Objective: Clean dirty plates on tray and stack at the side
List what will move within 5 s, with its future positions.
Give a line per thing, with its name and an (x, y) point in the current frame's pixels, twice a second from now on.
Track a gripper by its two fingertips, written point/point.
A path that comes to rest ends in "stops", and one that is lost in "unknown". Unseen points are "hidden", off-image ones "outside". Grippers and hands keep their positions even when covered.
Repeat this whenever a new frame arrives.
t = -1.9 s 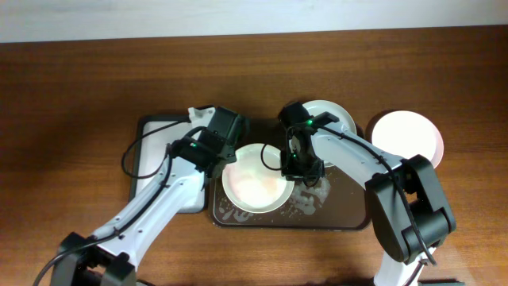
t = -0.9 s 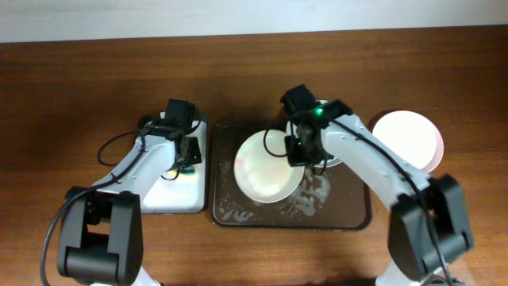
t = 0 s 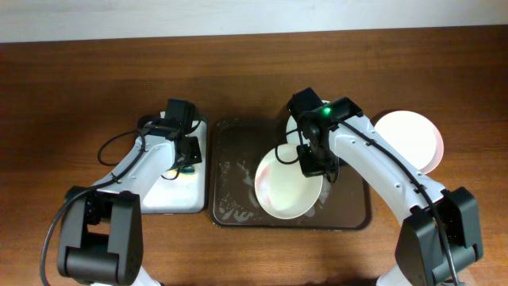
cream plate: (289, 181) (281, 159) (289, 161) (288, 146) (277, 134) (306, 123) (359, 126) (408, 136) (408, 142) stops
pale green plate: (321, 133) (321, 133) (321, 133) (321, 133) (321, 133) (321, 133) (321, 133) (321, 133) (320, 134) (316, 134) (304, 142)
robot's left gripper: (182, 159)/(183, 159) (182, 159)/(183, 159) (182, 159)/(183, 159) (182, 159)/(183, 159) (182, 159)/(183, 159) (171, 162)/(195, 157) stops
robot's right gripper: (320, 169)/(320, 169) (320, 162)/(320, 162) (320, 143)/(321, 143) (311, 133)/(311, 133) (302, 125)/(302, 125) (325, 120)/(325, 120) (435, 129)/(435, 129) (429, 137)/(443, 152) (360, 120)/(379, 126) (344, 132)/(356, 134) (326, 156)/(326, 156)

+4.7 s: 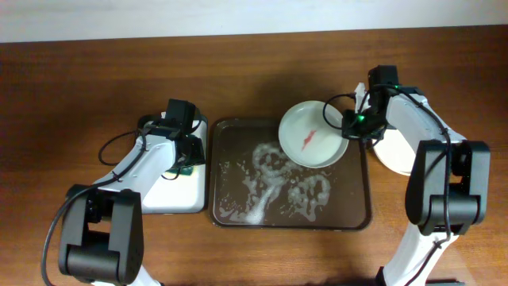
pale green plate: (314, 134) (297, 147) (280, 160) stops
green and yellow sponge: (182, 158) (182, 158) (182, 158) (186, 149) (182, 155) (181, 158) (181, 160) (181, 158) (177, 147) (172, 128) (167, 97)
robot's left gripper: (170, 162)/(196, 158) (170, 162)/(196, 158) (171, 154)/(196, 149) (181, 143)/(182, 143) (168, 166)/(193, 162) (182, 168)/(183, 168) (168, 163)/(195, 158) (180, 160)/(180, 160) (171, 138)/(171, 138) (166, 128)/(166, 128) (160, 101)/(160, 101)
robot's right gripper: (344, 137)/(344, 137) (316, 162)/(316, 162) stops

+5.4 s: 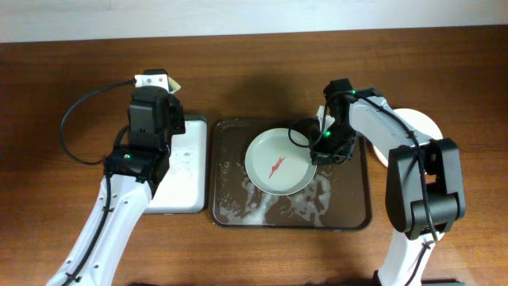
green and yellow sponge: (167, 95) (167, 97) (175, 144) (232, 137) (272, 147) (280, 161) (260, 153) (279, 159) (264, 171) (244, 151) (212, 145)
robot's left gripper: (160, 100)/(160, 100) (160, 103)/(160, 103) (171, 146)/(171, 146) (223, 131)/(223, 131) (284, 146)/(284, 146) (277, 162)/(277, 162) (252, 150)/(252, 150) (285, 162)/(285, 162) (258, 174)/(258, 174) (238, 138)/(238, 138) (205, 146)/(205, 146)

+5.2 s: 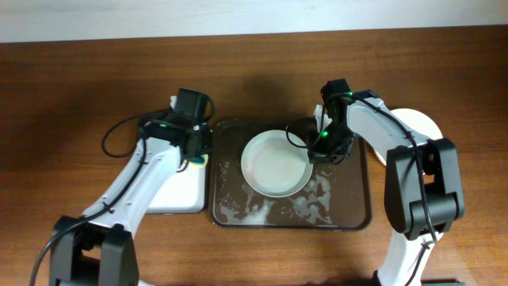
pale green plate: (277, 164) (304, 154) (306, 155) (303, 155) (301, 156) (302, 140) (311, 127) (317, 124) (320, 123) (323, 122) (325, 122)
green and yellow sponge: (198, 148) (182, 155) stops
robot's left gripper: (194, 143)/(194, 143) (179, 153)/(184, 152) (165, 166)/(200, 159) stops
robot's right gripper: (313, 162)/(313, 162) (340, 135)/(340, 135) (332, 128)/(346, 126) (337, 140)/(349, 141) (333, 156)/(334, 156) (333, 150)/(333, 150) (357, 126)/(357, 126) (340, 123)/(340, 123) (351, 118)/(351, 118) (355, 113)/(355, 113) (358, 112)/(358, 112)

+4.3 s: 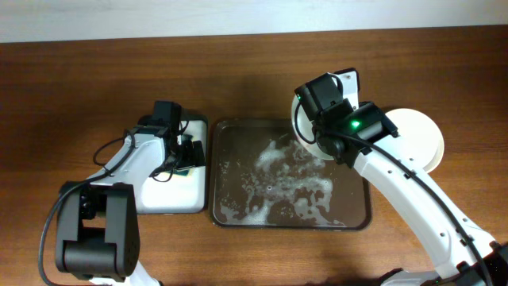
pale green plate: (323, 122) (324, 122) (325, 122) (357, 107) (389, 129) (408, 142) stops
robot's left gripper: (164, 169)/(199, 162) (164, 169)/(199, 162) (164, 169)/(199, 162) (164, 169)/(199, 162) (165, 169)/(199, 162) (165, 169)/(199, 162) (162, 152)/(198, 145) (153, 165)/(192, 158) (150, 177)/(192, 172) stops
robot's right gripper: (358, 114)/(358, 114) (362, 111)/(362, 111) (358, 111)/(358, 111) (399, 111)/(399, 111) (444, 147)/(444, 147) (427, 141)/(442, 155) (346, 139)/(373, 145) (347, 140)/(380, 141) (347, 164)/(390, 158) (341, 164)/(382, 158) (348, 162)/(390, 156)

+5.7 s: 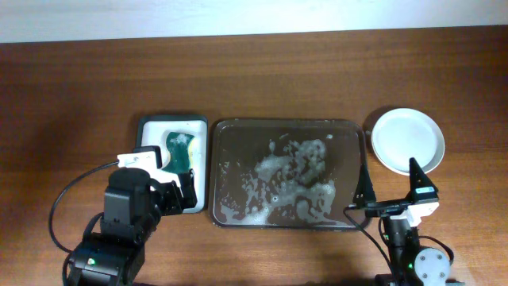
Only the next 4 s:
robot's left gripper: (149, 177)/(191, 172) (149, 178)/(191, 173) (149, 178)/(191, 173) (147, 185)/(189, 180) (121, 171)/(164, 165) (133, 176)/(178, 179) (140, 179)/(184, 184) stops
robot's right gripper: (366, 164)/(411, 160) (353, 175)/(394, 169) stops

